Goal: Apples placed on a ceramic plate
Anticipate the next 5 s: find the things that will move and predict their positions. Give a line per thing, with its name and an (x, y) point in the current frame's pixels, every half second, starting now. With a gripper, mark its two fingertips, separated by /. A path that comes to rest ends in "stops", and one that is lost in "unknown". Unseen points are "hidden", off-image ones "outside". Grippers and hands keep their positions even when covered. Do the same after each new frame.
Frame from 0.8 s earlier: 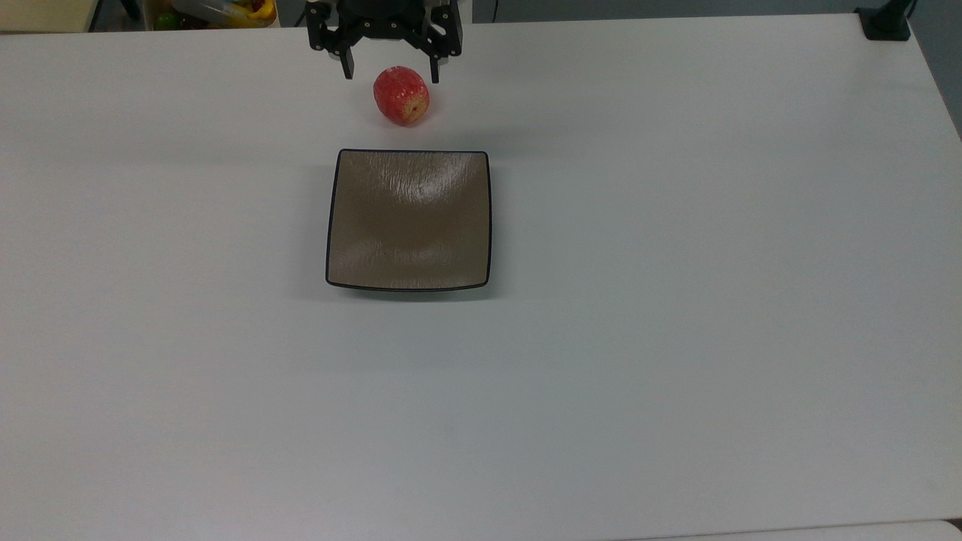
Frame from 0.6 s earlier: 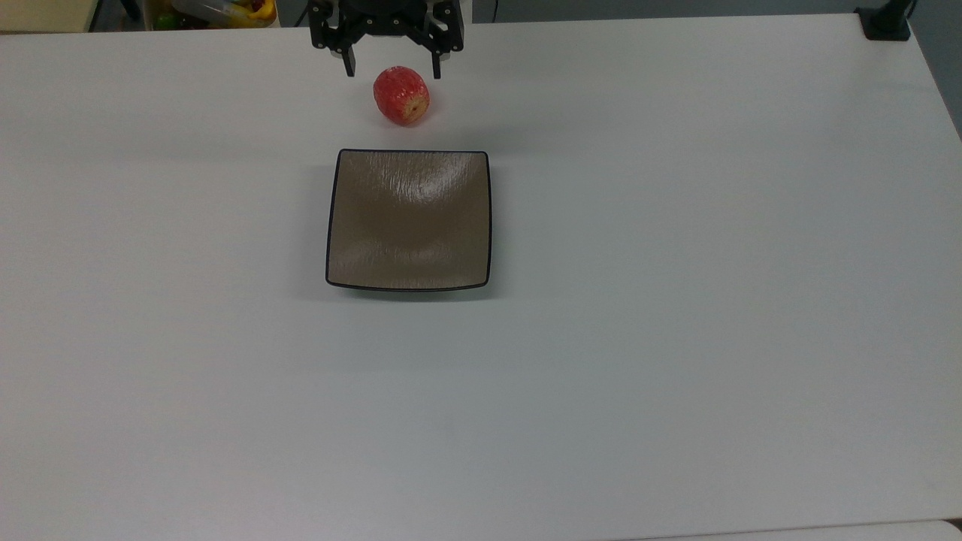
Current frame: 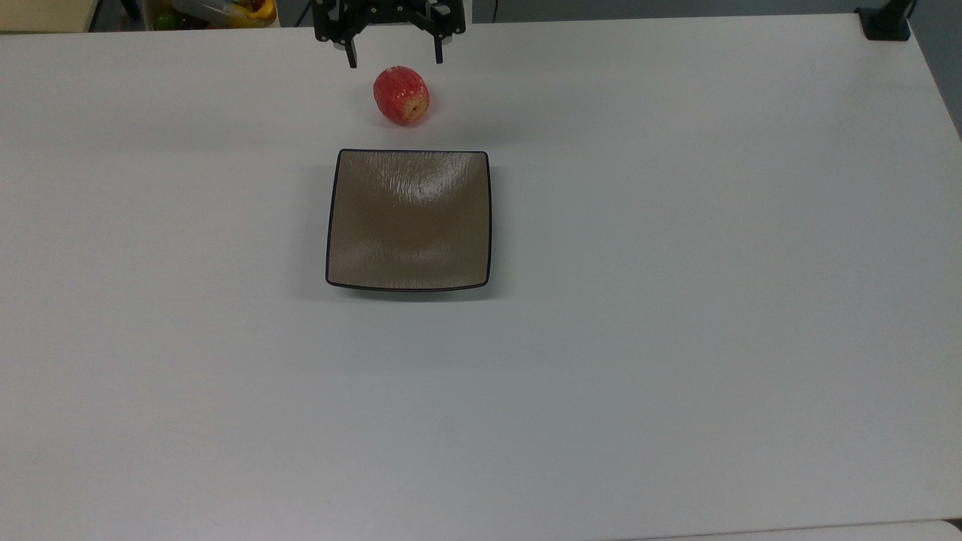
red apple: (401, 95) (401, 95) (401, 95) (401, 95) (402, 95) (402, 98) (405, 104) (410, 116) (410, 116) (414, 215) (403, 218)
gripper: (357, 61)/(434, 55) (365, 53)/(426, 24) (373, 71)/(428, 45) (373, 81)/(424, 55) (379, 104)/(423, 78) (384, 107)/(420, 86) (378, 110)/(425, 97) (383, 121)/(434, 109) (383, 121)/(435, 110) (379, 121)/(438, 108) (374, 116)/(440, 104)

